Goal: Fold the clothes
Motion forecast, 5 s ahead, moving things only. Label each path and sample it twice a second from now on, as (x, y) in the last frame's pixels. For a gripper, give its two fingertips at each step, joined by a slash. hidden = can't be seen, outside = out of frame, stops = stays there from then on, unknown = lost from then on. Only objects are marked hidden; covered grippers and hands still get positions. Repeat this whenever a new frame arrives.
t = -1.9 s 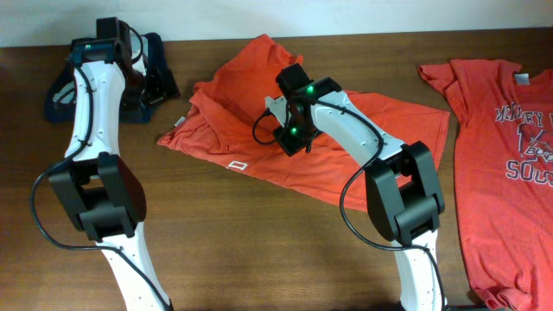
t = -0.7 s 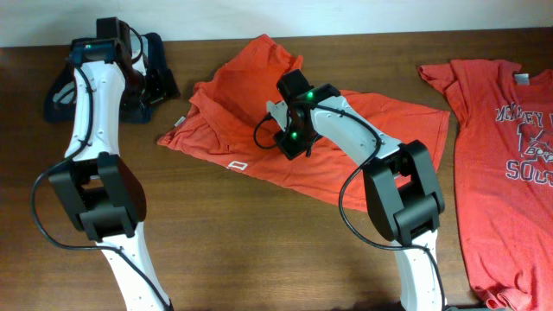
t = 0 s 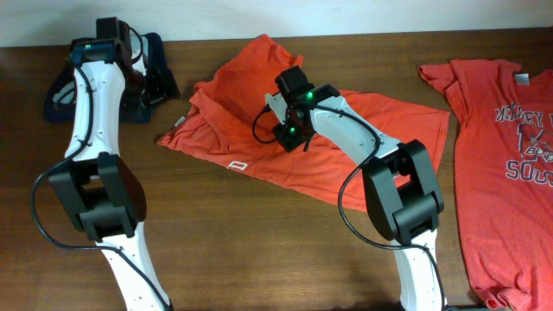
robot's right gripper: (285, 140)/(286, 140) (288, 152)/(289, 152) (286, 153)/(287, 153) (287, 152)/(288, 152) (289, 139)/(290, 139) (296, 123)/(298, 121) (274, 134)/(275, 134) (272, 140)/(272, 139) (269, 135)/(270, 135) (281, 126)/(286, 122) (272, 153)/(284, 144)

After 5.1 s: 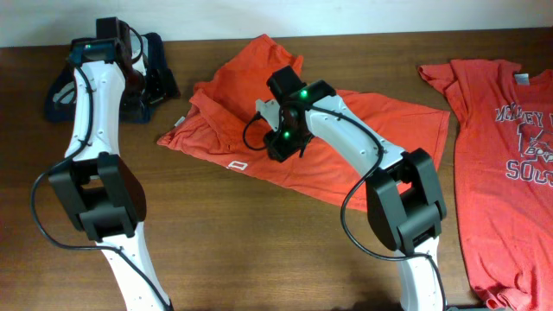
robot's left gripper: (143, 114)/(178, 97) (143, 114)/(178, 97) (143, 114)/(178, 97) (143, 114)/(178, 97) (143, 114)/(178, 97) (143, 114)/(178, 97) (143, 114)/(178, 97) (152, 110)/(184, 94) (193, 109)/(201, 107) (206, 124)/(206, 124) (192, 135)/(192, 135)
robot's right gripper: (270, 157)/(282, 149) (264, 177)/(277, 165) (233, 180)/(243, 164) (230, 153)/(240, 137) (237, 151)/(247, 135) (239, 152)/(249, 136) (269, 103)/(291, 90) (372, 98)/(416, 91) (432, 96)/(479, 101) stops

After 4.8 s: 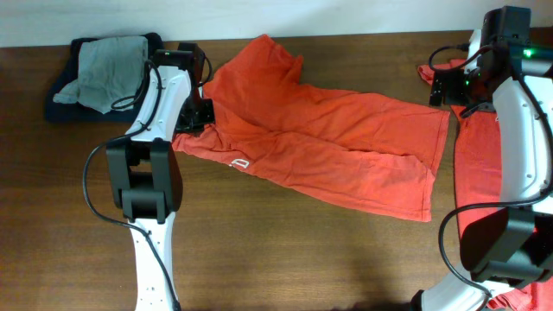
orange t-shirt: (307, 135) (300, 137) (294, 138) stops
robot's left gripper: (197, 135)/(197, 135) (183, 146)/(183, 146) (170, 149)/(170, 149) (156, 84)/(172, 79) (125, 84)/(167, 67) stops
robot's right gripper: (435, 96)/(482, 102) (435, 96)/(482, 102) (435, 96)/(482, 102) (439, 73)/(486, 79) (357, 75)/(395, 67) (257, 130)/(278, 111) (228, 147)/(238, 131) (217, 158)/(225, 144) (216, 162)/(225, 149) (216, 162)/(223, 151) (218, 160)/(220, 157)

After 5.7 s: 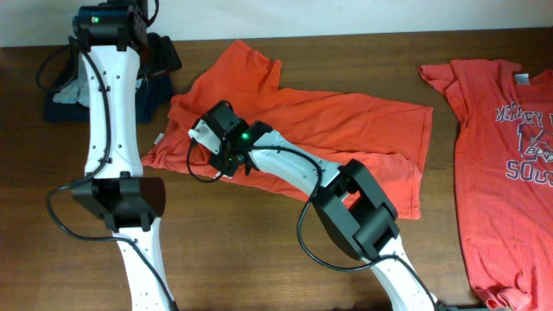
robot's right gripper: (218, 155)/(218, 155) (227, 132)/(227, 132) (245, 107)/(245, 107) (242, 101)/(254, 90) (230, 105)/(239, 95) (211, 115)/(211, 114) (203, 131)/(203, 131) (206, 134)/(206, 133) (210, 116)/(211, 116) (243, 68)/(243, 68) (226, 101)/(226, 101)

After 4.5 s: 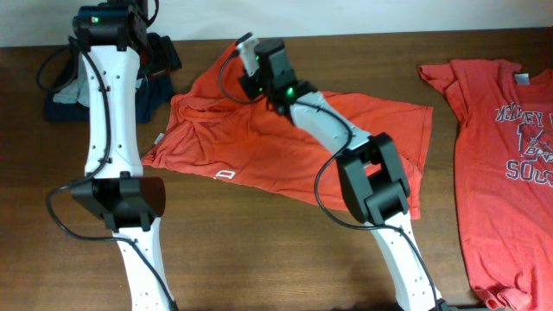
robot's right gripper: (243, 68)/(243, 68) (226, 101)/(226, 101) (209, 121)/(209, 120) (204, 125)/(204, 125) (205, 100)/(205, 100) (214, 100)/(214, 100) (203, 124)/(204, 124) (205, 123)/(205, 123) (202, 114)/(202, 114) (208, 90)/(208, 90) (228, 84)/(228, 84)

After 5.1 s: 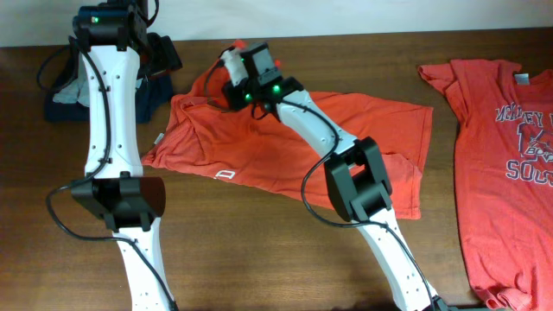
robot's left gripper: (125, 84)/(168, 67) (125, 84)/(168, 67) (126, 84)/(168, 67) (126, 84)/(168, 67) (126, 84)/(168, 67) (126, 84)/(168, 67) (126, 84)/(168, 67) (126, 84)/(168, 67) (125, 73)/(167, 55) (157, 99)/(157, 99) (178, 138)/(178, 138)
robot's right gripper: (221, 93)/(221, 93) (200, 122)/(200, 122) (195, 110)/(195, 110) (222, 80)/(222, 80) (235, 100)/(236, 100) (238, 118)/(238, 118) (251, 105)/(251, 105) (278, 88)/(281, 87) (422, 71)/(441, 75) (467, 74)/(507, 91) (469, 74)/(509, 92)

